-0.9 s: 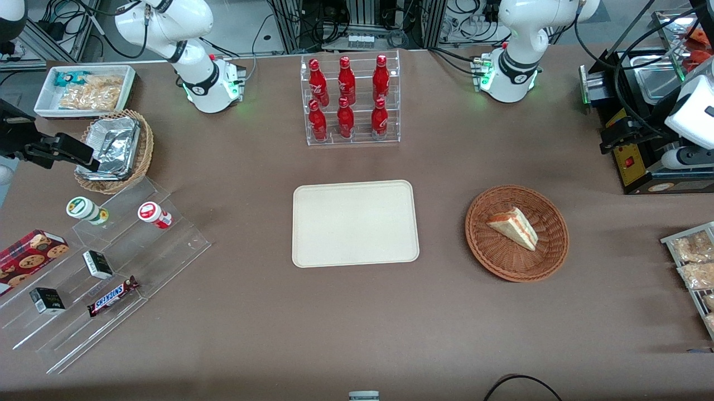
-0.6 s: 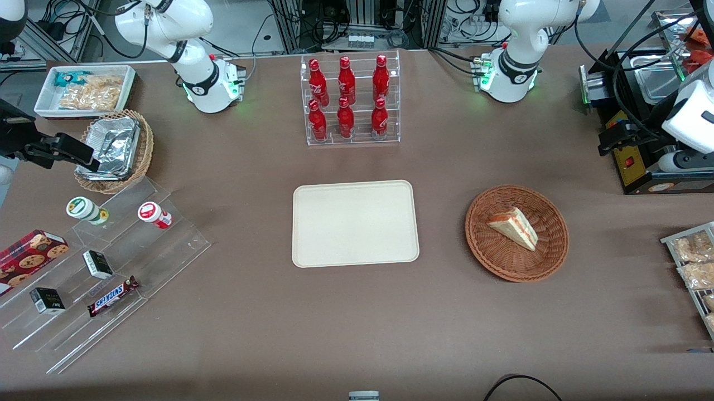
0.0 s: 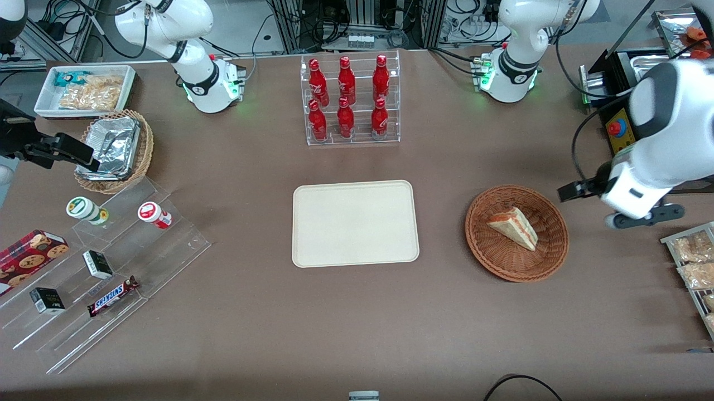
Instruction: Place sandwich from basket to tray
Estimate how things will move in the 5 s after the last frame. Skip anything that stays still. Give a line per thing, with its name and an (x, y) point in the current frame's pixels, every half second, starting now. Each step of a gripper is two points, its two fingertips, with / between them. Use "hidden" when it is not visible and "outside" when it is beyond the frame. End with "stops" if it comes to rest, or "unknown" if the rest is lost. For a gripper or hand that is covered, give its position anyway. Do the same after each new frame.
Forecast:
triangular sandwich: (514, 228) (514, 228) (514, 228) (514, 228) (514, 228) (515, 227) (531, 227) (512, 221) (438, 219) (372, 220) (353, 219)
gripper: (563, 197)/(600, 190) (529, 218)/(551, 196) (517, 219)/(531, 192) (510, 227)/(522, 201) (506, 229)/(518, 204) (506, 225)/(513, 209) (518, 223)/(522, 214) (515, 210)/(523, 201) (426, 191)/(437, 187) (364, 197)/(374, 195) (348, 200)/(358, 199)

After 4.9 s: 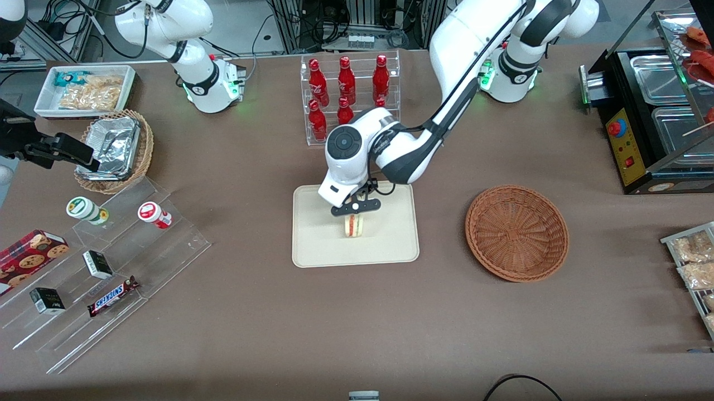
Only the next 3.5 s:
gripper: (349, 199)/(359, 197) (347, 202)/(357, 200) (340, 204)/(363, 200) (364, 201)/(397, 190) (471, 195)/(507, 179) (541, 176)/(583, 166) (583, 138)/(628, 133) (591, 133)/(637, 128)

